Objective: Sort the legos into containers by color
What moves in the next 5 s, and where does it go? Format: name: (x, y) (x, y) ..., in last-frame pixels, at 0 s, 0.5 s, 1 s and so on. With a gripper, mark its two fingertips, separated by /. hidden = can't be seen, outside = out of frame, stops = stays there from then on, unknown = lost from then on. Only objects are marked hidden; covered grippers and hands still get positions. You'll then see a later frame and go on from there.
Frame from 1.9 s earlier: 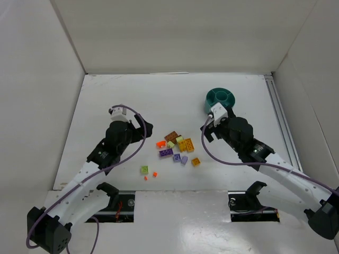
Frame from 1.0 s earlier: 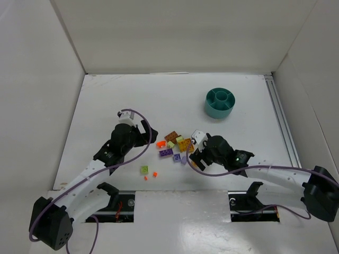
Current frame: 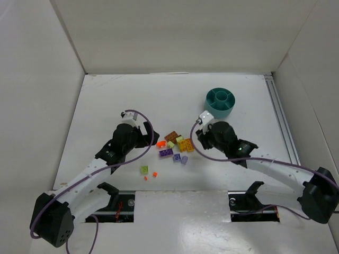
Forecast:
long yellow brick: (189, 145) (189, 145) (189, 145) (189, 145) (189, 145) hidden (188, 145) hidden hidden (222, 98) (221, 103)
medium yellow brick: (182, 146) (182, 146) (182, 146) (182, 146) (182, 146) (181, 144) (175, 139) stops
pale green brick: (180, 139) (180, 139) (180, 139) (180, 139) (180, 139) (178, 138) (172, 135) stops
robot's left gripper: (142, 136)/(158, 134) (143, 138)/(160, 137) (145, 140)/(162, 140) (148, 141)/(164, 142) (148, 140)/(164, 141) (148, 140)/(164, 140) (147, 139)/(164, 140) (147, 139)/(164, 140) (147, 140)/(164, 141) (149, 136)/(165, 138) (149, 136)/(165, 138)
robot's right gripper: (198, 137)/(204, 133) (217, 104)/(223, 101) (218, 107)/(224, 104) (216, 107)/(227, 102) (192, 145)/(199, 136) (187, 151)/(195, 144) (183, 143)/(188, 140) (189, 131)/(194, 128) (217, 99)/(223, 96) (217, 97)/(223, 96) (215, 100)/(224, 97)

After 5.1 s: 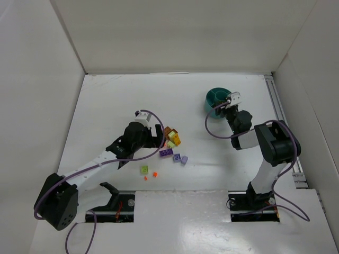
medium yellow brick: (175, 139) (175, 139) (175, 139) (175, 139) (175, 140) (174, 141) (175, 142) (178, 141) (183, 122) stops
robot's left gripper: (149, 136)/(165, 138) (156, 132)/(173, 136) (161, 132)/(178, 130) (164, 135)/(177, 129) (167, 139)/(177, 133) (169, 138)/(177, 134) (170, 138)/(177, 134) (172, 137)/(177, 135) (177, 113)/(182, 110) (180, 112)/(185, 109) (180, 113)/(185, 110)
robot's right gripper: (215, 100)/(224, 97) (220, 92)/(234, 87) (226, 110)/(242, 105) (231, 125)/(247, 122) (234, 127)/(250, 125) (235, 127)/(252, 125) (234, 128)/(250, 126) (233, 128)/(249, 124) (203, 130)/(215, 118) (182, 136)/(190, 120) (179, 127)/(186, 115)

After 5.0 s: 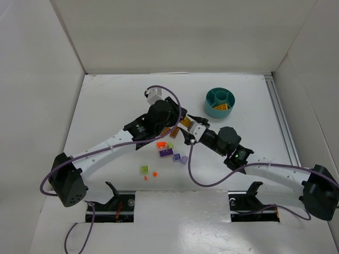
medium yellow brick: (186, 122) (191, 124) (210, 123) (221, 106) (220, 98) (217, 100) (215, 102) (214, 105) stops
robot's left gripper: (180, 113)/(185, 110) (184, 114)/(189, 112) (174, 114)/(179, 112) (164, 126)/(169, 125) (161, 124)/(166, 123) (159, 124)/(164, 123) (158, 127)/(163, 126) (158, 127)/(163, 126) (164, 117)/(169, 116) (190, 90)/(195, 90) (210, 91)/(215, 93)
robot's right gripper: (179, 127)/(186, 115) (186, 124)/(190, 118) (206, 122)/(211, 117) (219, 107)/(224, 103) (216, 99)/(222, 97) (214, 101)/(219, 99) (212, 103)/(219, 102) (210, 98)/(227, 96) (215, 97)/(232, 93) (229, 103)/(242, 100) (239, 105)/(253, 102)

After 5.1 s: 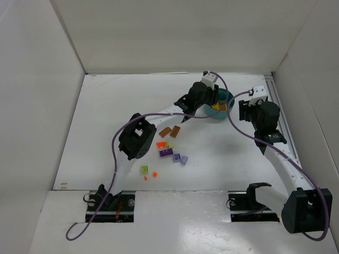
medium yellow brick: (216, 106) (215, 106) (216, 106) (217, 106) (221, 107) hidden (224, 107) (224, 107) (224, 107) hidden hidden
robot's left gripper: (214, 92)/(218, 94) (208, 91)/(213, 93) (210, 92)/(215, 93) (204, 92)/(216, 96) (199, 88)/(216, 94) (157, 115)/(175, 114) (135, 155)/(150, 146) (134, 166)/(149, 155) (134, 166)/(149, 156) (134, 160)/(150, 151) (133, 160)/(149, 151)
robot's right gripper: (241, 106)/(254, 104) (241, 107)/(254, 104) (241, 108)/(254, 105) (240, 108)/(255, 105) (237, 109)/(252, 104) (198, 128)/(208, 117) (168, 146)/(176, 137) (169, 145)/(174, 141) (173, 130)/(176, 127) (202, 99)/(205, 96) (209, 101)/(212, 99)

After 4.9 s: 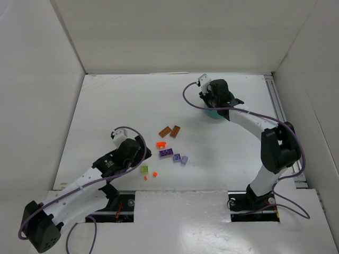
lime green square brick: (144, 170) hidden hidden hidden hidden hidden hidden (218, 94) hidden hidden hidden
robot's left gripper: (133, 160)/(149, 151) (134, 162)/(150, 153) (139, 167)/(150, 162) (146, 171)/(152, 169) (157, 155)/(162, 154) (200, 97)/(205, 97) (212, 95)/(216, 97) (213, 96)/(218, 98) (211, 96)/(216, 98) (210, 96)/(217, 100) (208, 94)/(219, 99)
robot's right gripper: (209, 101)/(212, 99) (207, 105)/(218, 97) (214, 103)/(230, 93) (225, 111)/(242, 102) (234, 114)/(252, 107) (246, 119)/(266, 117) (247, 119)/(267, 117) (247, 120)/(266, 118) stops

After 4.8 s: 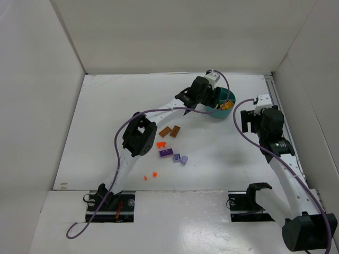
robot's left gripper: (209, 96)/(218, 101) (203, 85)/(219, 92) (154, 108)/(173, 110) (139, 147)/(154, 143) (140, 149)/(156, 145) (142, 148)/(157, 144) (144, 149)/(159, 146) (148, 150)/(164, 147) (151, 149)/(167, 148) (151, 149)/(168, 148) (155, 152)/(171, 152)
robot's right gripper: (246, 120)/(266, 117) (241, 119)/(260, 114) (207, 126)/(217, 113) (183, 161)/(187, 146) (182, 165)/(188, 152) (183, 160)/(186, 155) (188, 135)/(192, 130) (213, 92)/(218, 88) (211, 92)/(215, 88) (209, 94)/(218, 87) (214, 93)/(224, 84)

